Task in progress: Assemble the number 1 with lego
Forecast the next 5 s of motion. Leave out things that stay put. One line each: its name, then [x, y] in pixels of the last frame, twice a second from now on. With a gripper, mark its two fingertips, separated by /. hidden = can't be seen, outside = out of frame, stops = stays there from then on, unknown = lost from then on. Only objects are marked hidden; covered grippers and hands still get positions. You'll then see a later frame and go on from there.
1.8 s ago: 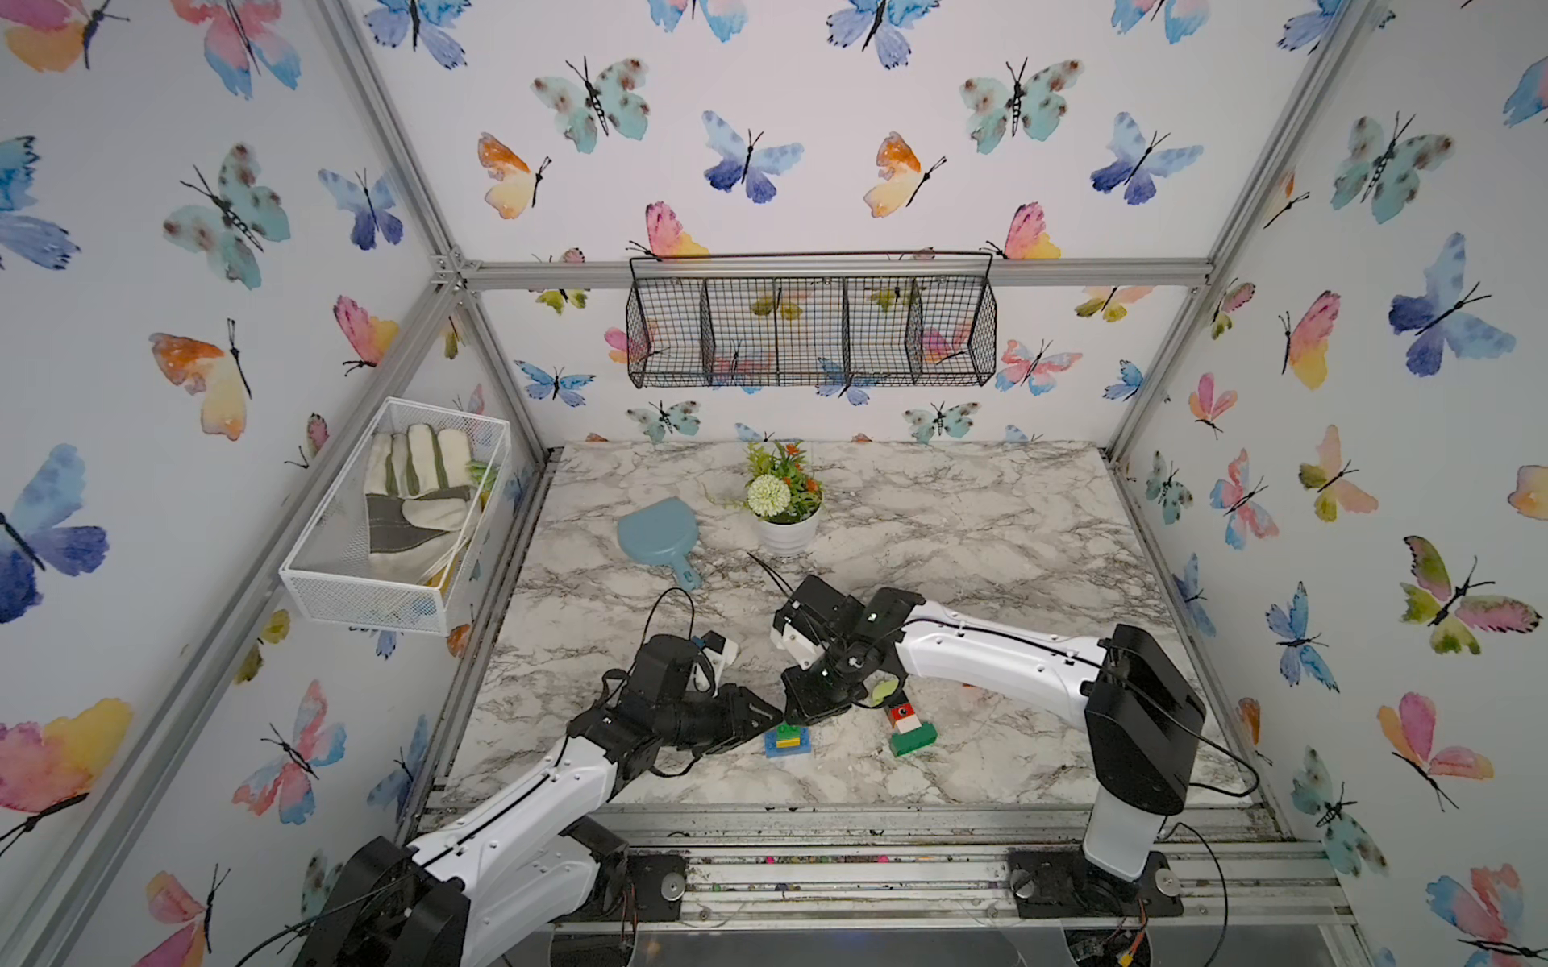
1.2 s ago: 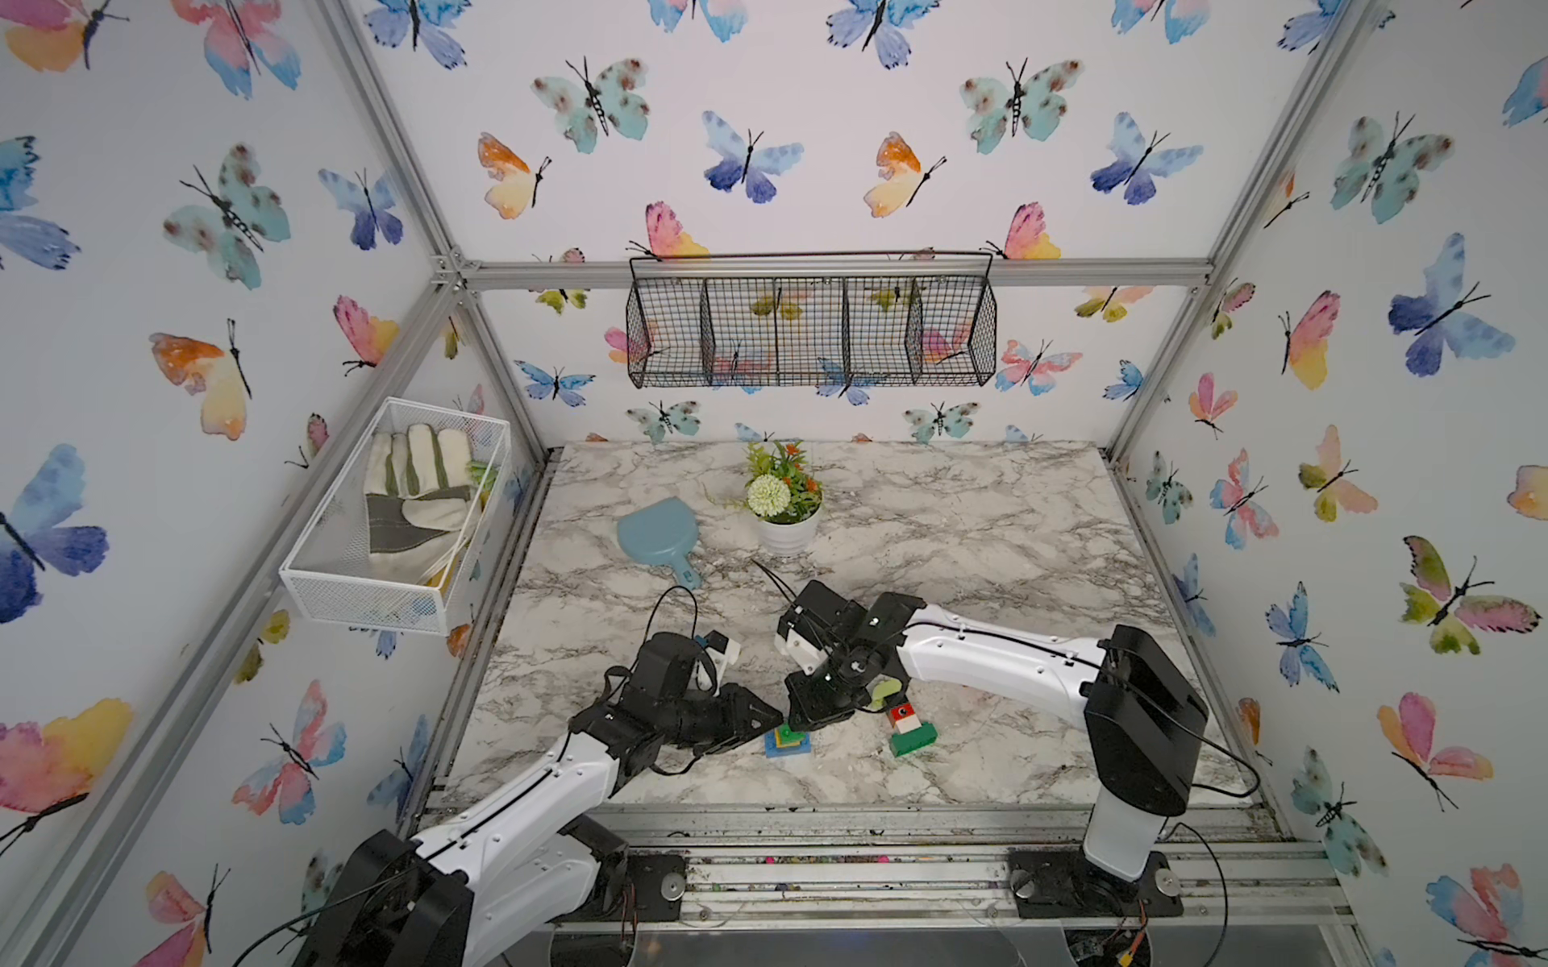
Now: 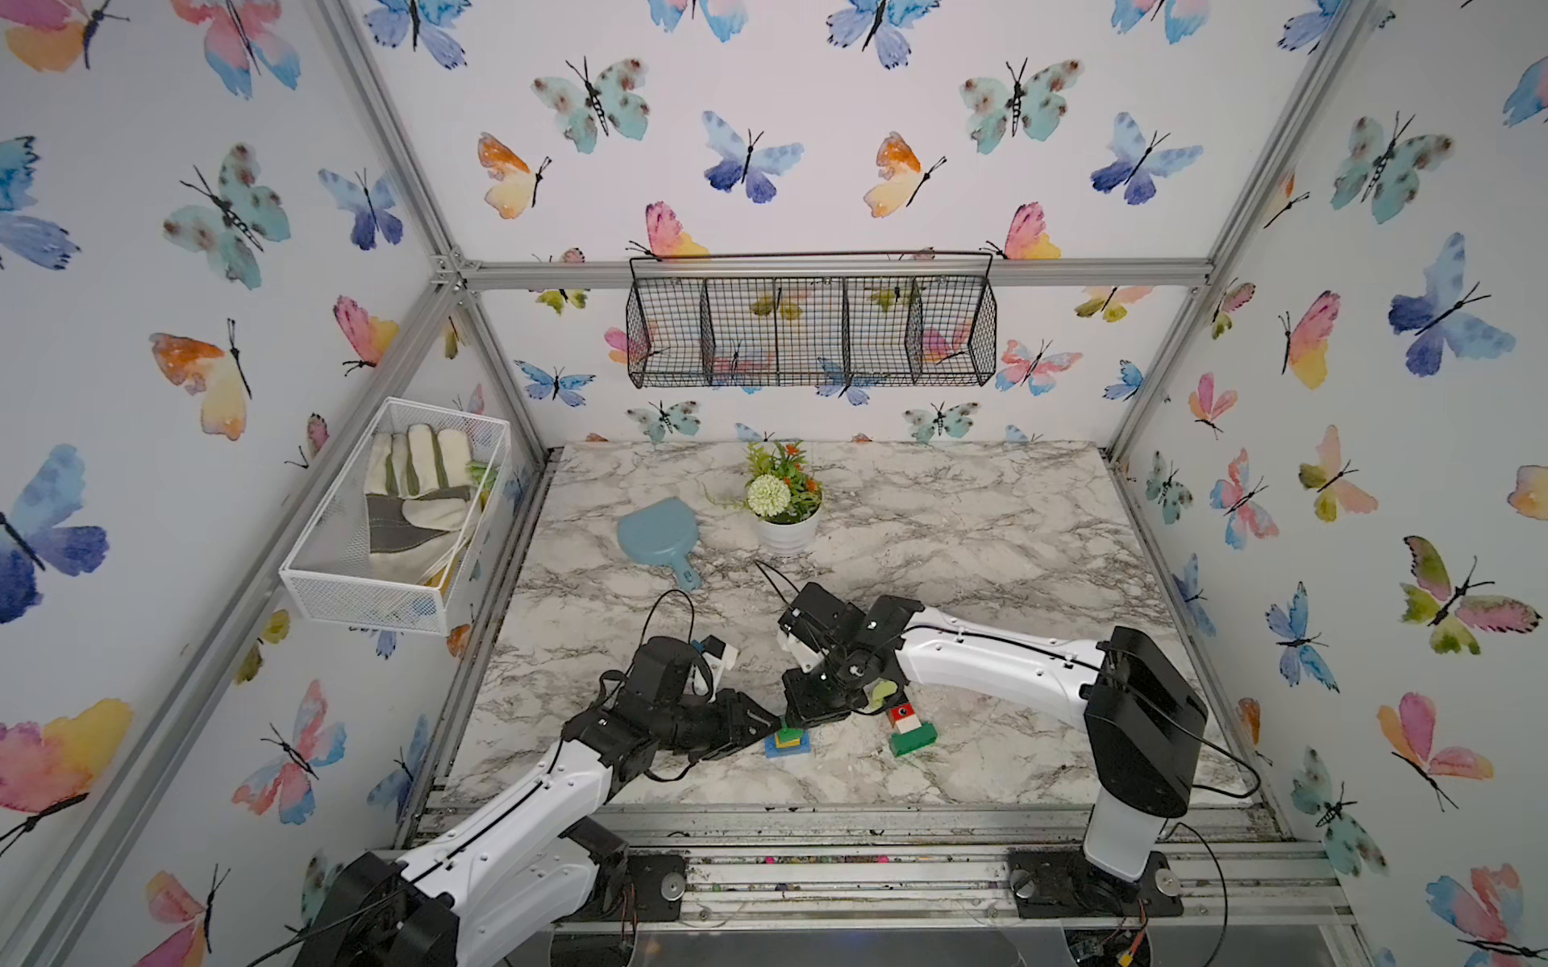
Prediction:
robot's left gripper: [769, 731]/[781, 725] [769, 734]/[780, 729] [772, 730]/[779, 727] [772, 729]/[778, 726] [770, 730]/[777, 727] [770, 729]/[776, 726] [764, 730]/[776, 725] [763, 731]/[776, 725] [761, 730]/[772, 725] [746, 740]/[757, 736] [740, 716]/[760, 707]

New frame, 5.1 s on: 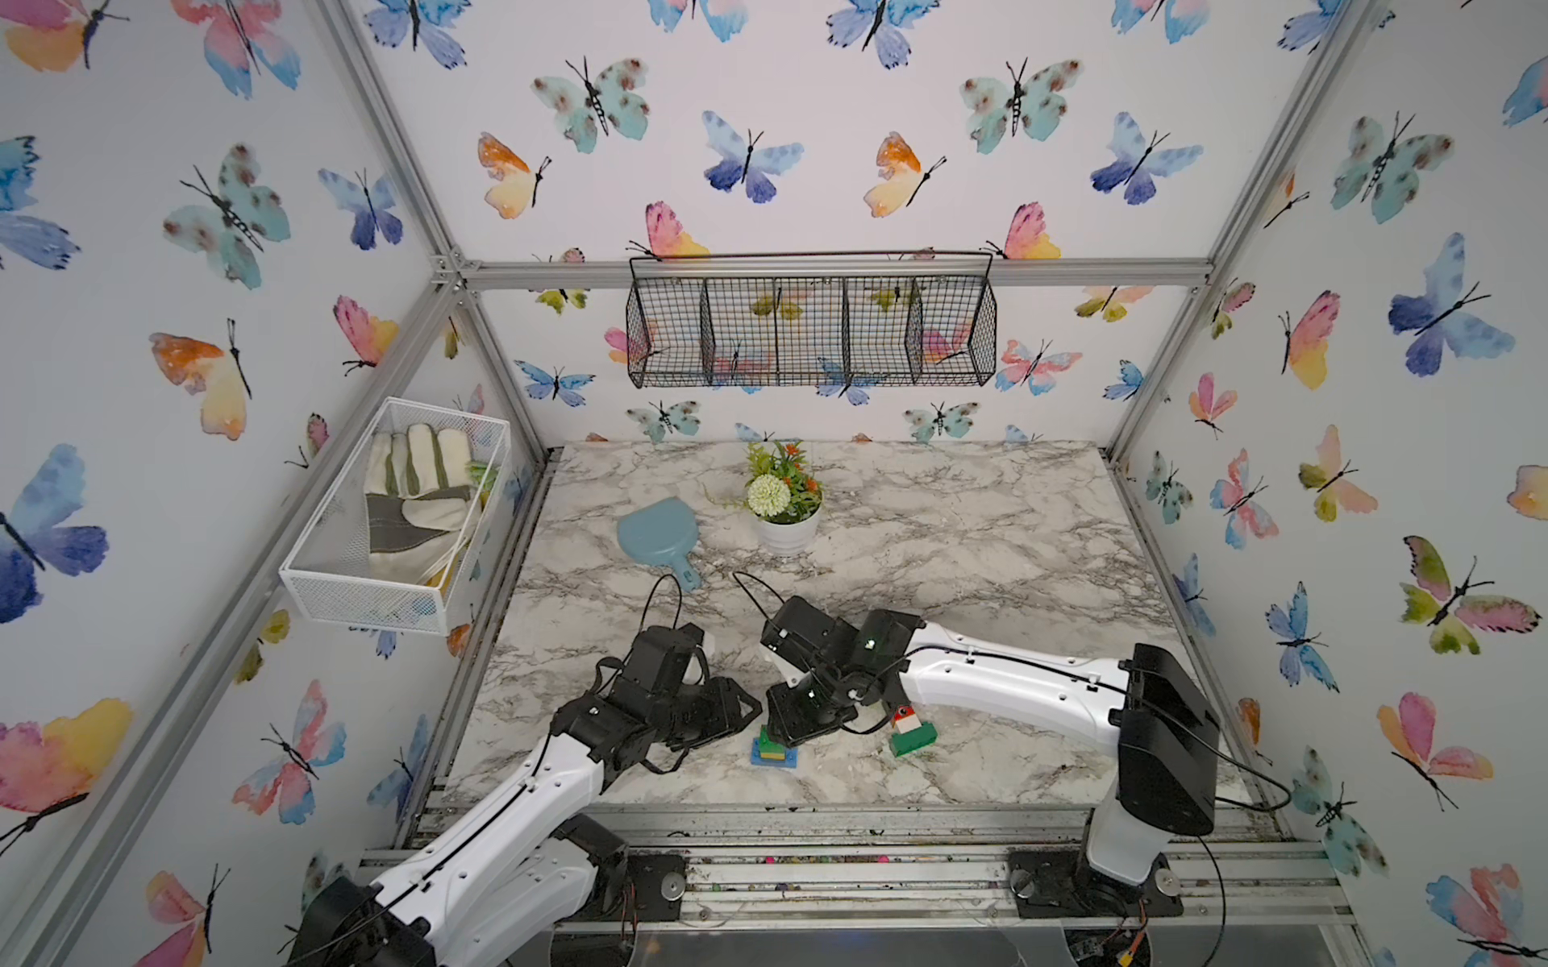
blue, yellow and green lego stack: [774, 747] [774, 747] [774, 747] [774, 747] [774, 747] [774, 747] [774, 747] [774, 746] [777, 727] [784, 693] [786, 697]
robot's left gripper: [741, 717]/[762, 709] [748, 731]/[767, 724] [755, 741]/[770, 734] [756, 741]/[770, 735] [750, 734]/[774, 723] [689, 683]/[717, 664] [675, 698]/[704, 676] [670, 690]/[701, 671] stops
robot's right gripper: [766, 735]/[784, 729] [769, 736]/[784, 730] [771, 738]/[784, 733] [771, 739]/[784, 734] [767, 712]/[789, 702] [798, 745]/[808, 705] [772, 754]/[777, 711] [764, 755]/[769, 726] [767, 745]/[769, 721] [778, 695]/[779, 672] [776, 703]/[777, 660]

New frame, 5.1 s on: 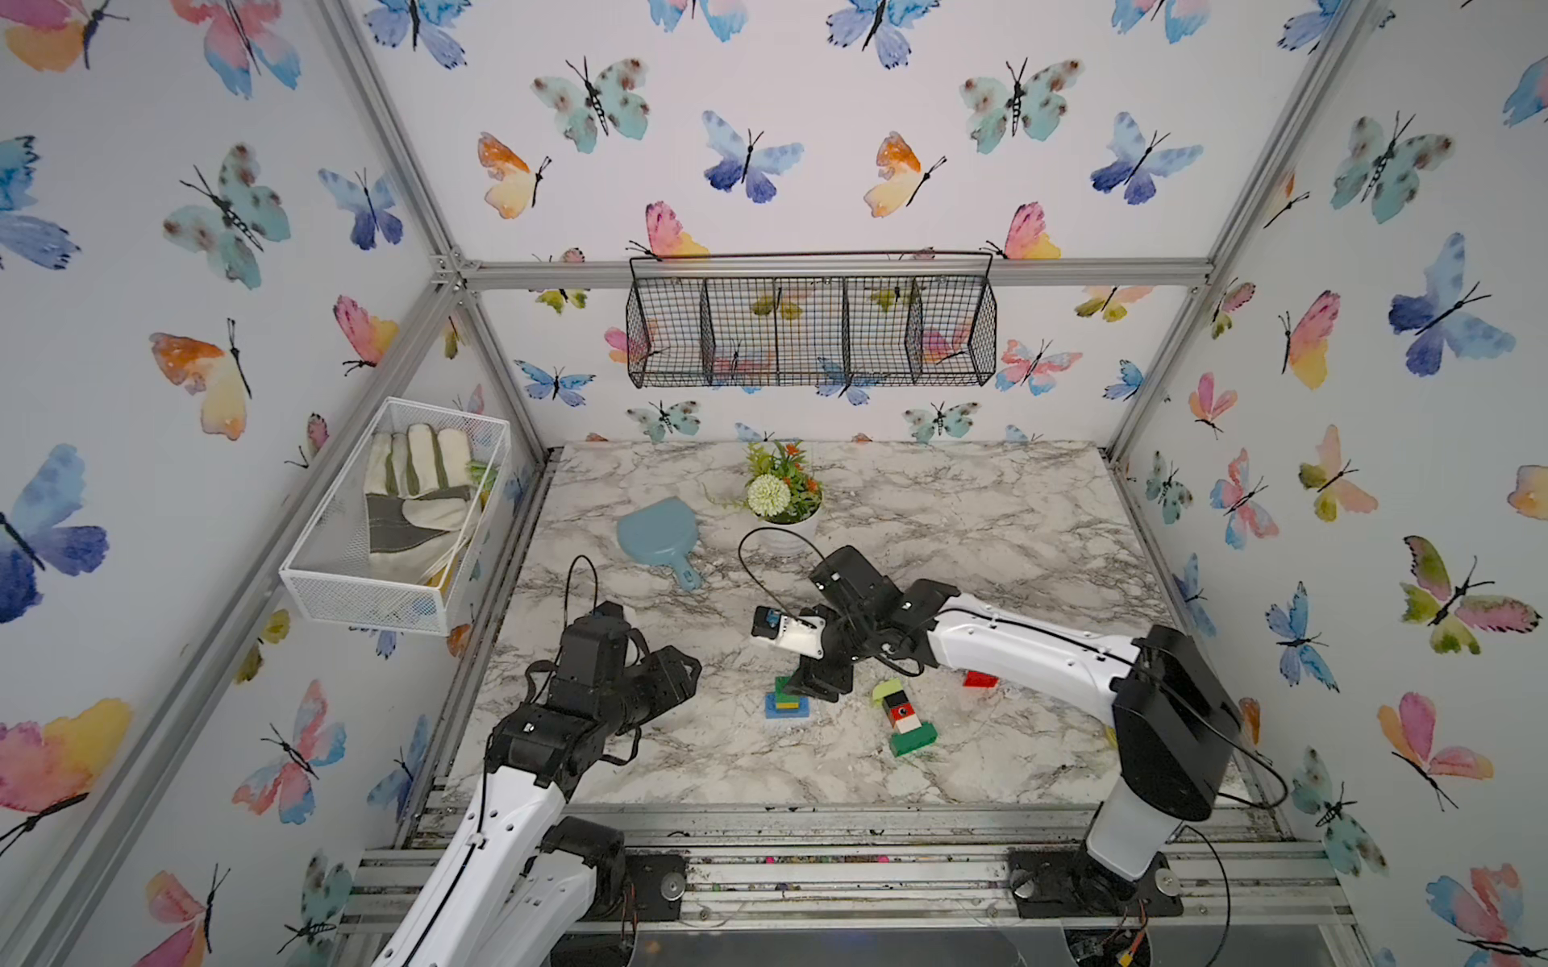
red lego brick: [980, 677] [980, 677] [973, 678] [966, 679] [954, 678] [940, 676] [929, 674] [929, 674] [929, 674] [929, 674] hidden
robot's right gripper: [783, 686]/[789, 642] [943, 601]/[982, 596] [966, 650]/[1007, 659] [938, 671]/[975, 686] [945, 650]/[979, 656] [933, 659]/[961, 661] [917, 652]/[948, 654] [913, 666]/[944, 661] [916, 670]/[939, 665] [922, 672]/[941, 667] [880, 592]/[895, 582]

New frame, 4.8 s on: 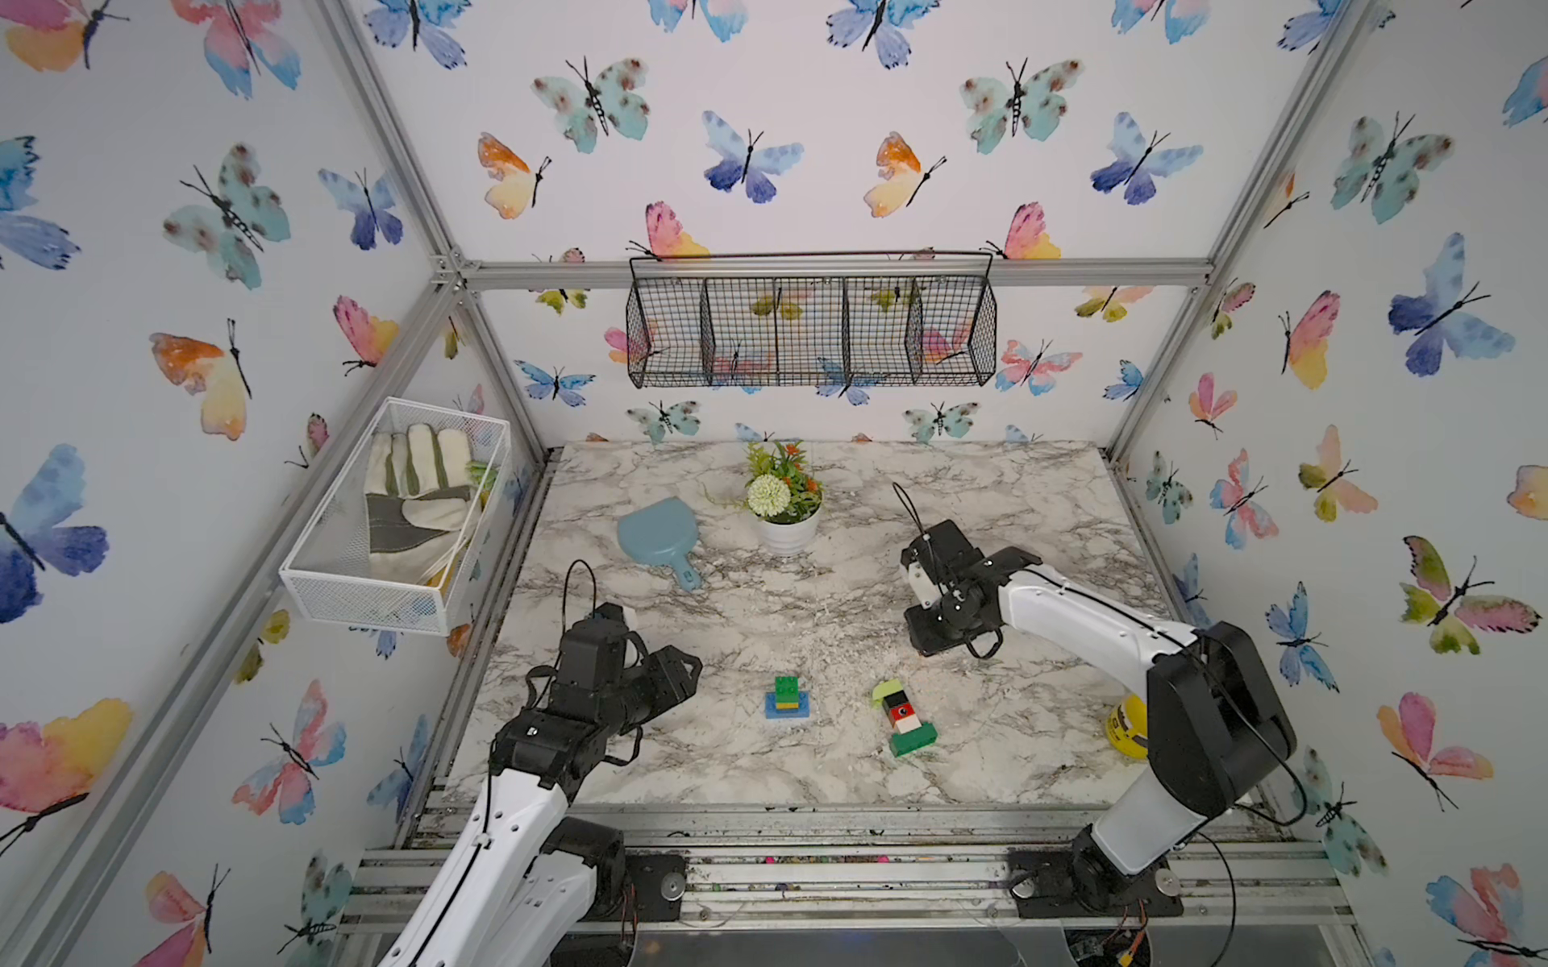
red lego brick: hidden [805, 612] [774, 677] [779, 678] [781, 679] [780, 681] [779, 684] hidden [779, 684] stops
robot's left gripper: [669, 681]/[700, 663] [662, 690]/[690, 669] [659, 689]/[687, 668] [660, 693]/[687, 671] [660, 696]/[687, 674] [659, 697]/[687, 675] [658, 700]/[687, 678] [658, 699]/[687, 677] [682, 688]/[710, 667] [734, 692]/[764, 675] [745, 688]/[772, 673]
robot's right gripper: [913, 636]/[930, 629] [808, 621]/[816, 602] [778, 686]/[780, 664] [775, 688]/[776, 666] [777, 689]/[778, 667] [777, 693]/[778, 671] [775, 697]/[776, 675] [772, 716]/[775, 670] [779, 661]/[800, 632] [780, 672]/[804, 666] [784, 670]/[803, 668]

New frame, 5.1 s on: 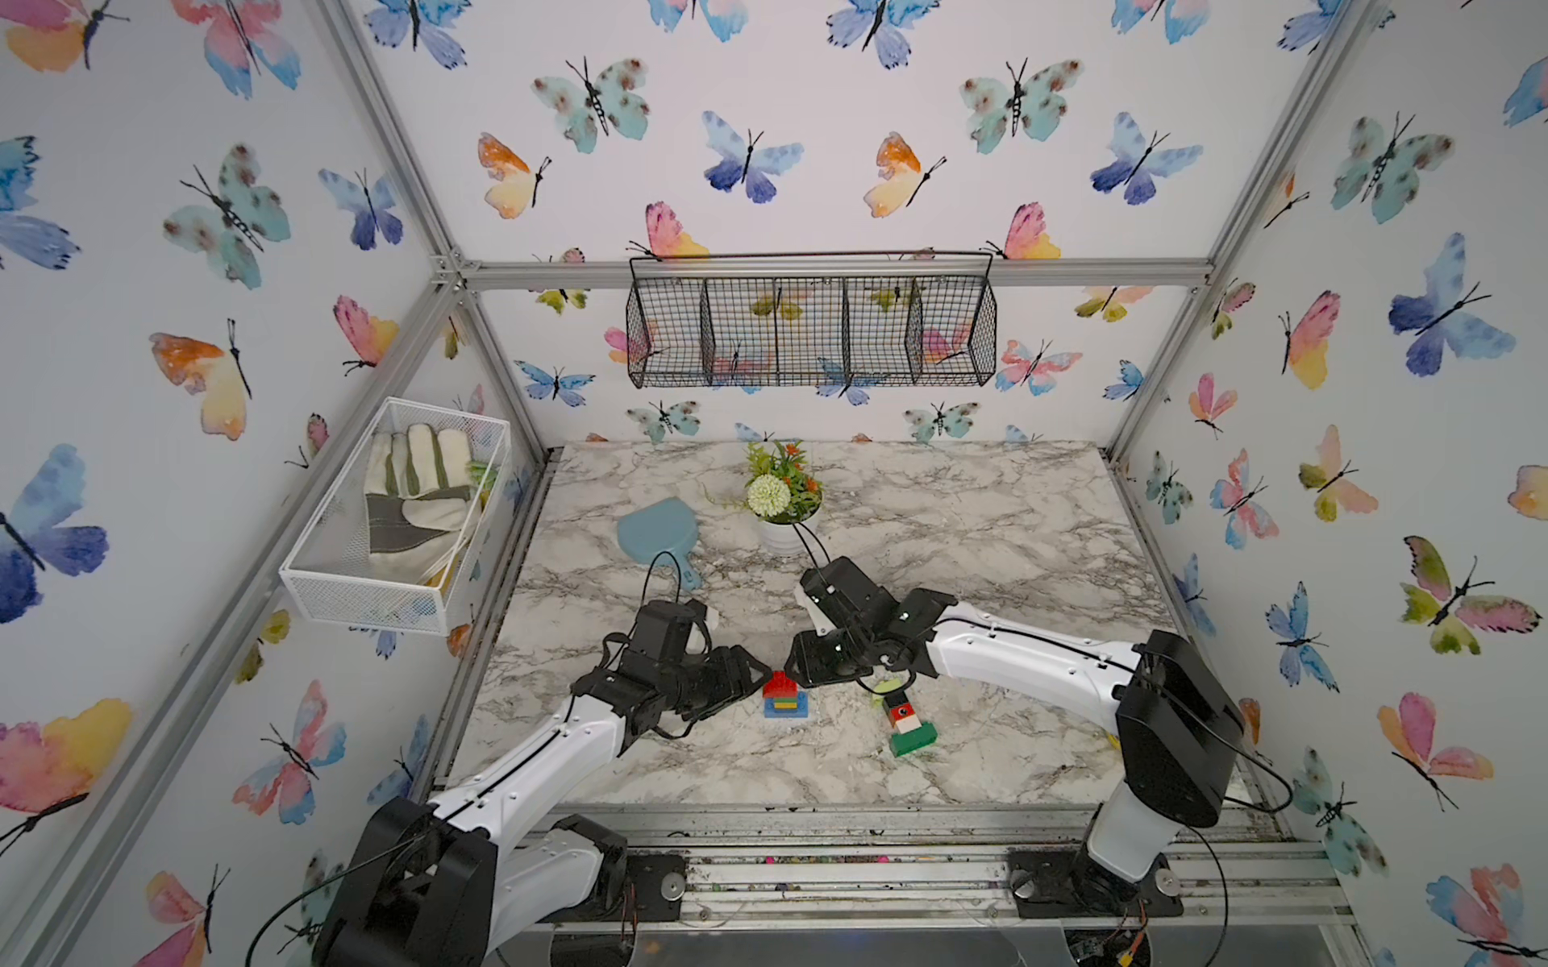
robot's left gripper: [745, 688]/[772, 674] [749, 688]/[773, 675] [749, 689]/[775, 675] [745, 651]/[774, 636] [696, 662]/[724, 640] [682, 666]/[714, 641] [676, 665]/[709, 639] [672, 665]/[705, 639] [668, 663]/[700, 637] stops
robot's right gripper: [783, 668]/[802, 666] [782, 669]/[797, 667] [779, 668]/[803, 665] [796, 634]/[831, 624] [795, 728]/[828, 700] [768, 715]/[806, 690] [772, 694]/[811, 675] [784, 693]/[809, 679] [781, 692]/[798, 681] [782, 704]/[801, 692] [807, 709]/[835, 694]

